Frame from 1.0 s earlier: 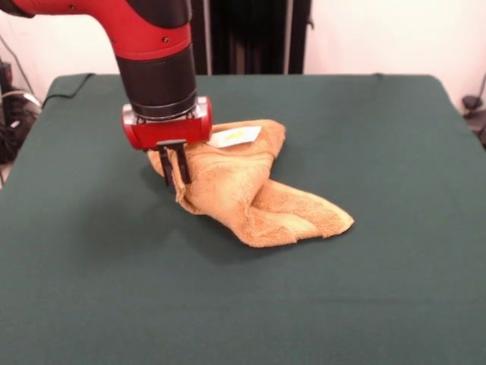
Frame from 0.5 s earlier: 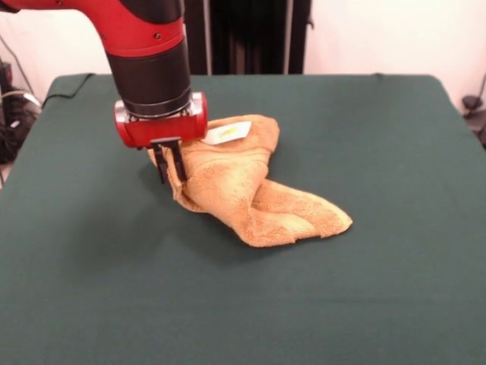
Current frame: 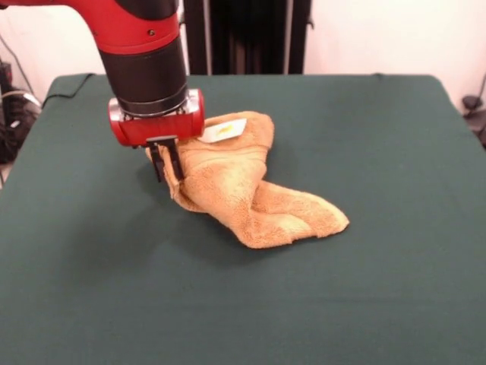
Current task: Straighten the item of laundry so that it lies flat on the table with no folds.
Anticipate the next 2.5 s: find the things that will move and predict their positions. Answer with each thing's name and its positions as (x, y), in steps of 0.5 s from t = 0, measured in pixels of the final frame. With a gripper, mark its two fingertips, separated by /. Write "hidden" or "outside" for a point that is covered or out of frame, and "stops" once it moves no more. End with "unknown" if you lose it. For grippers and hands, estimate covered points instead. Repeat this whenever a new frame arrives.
orange towel: (238, 182) (226, 182) (214, 180) (199, 169) (193, 156) (194, 152)
gripper: (177, 181)/(177, 181) (169, 179)/(169, 179) (155, 171)/(155, 171) (148, 141)/(148, 141) (152, 119)/(152, 119) (163, 107)/(163, 107)

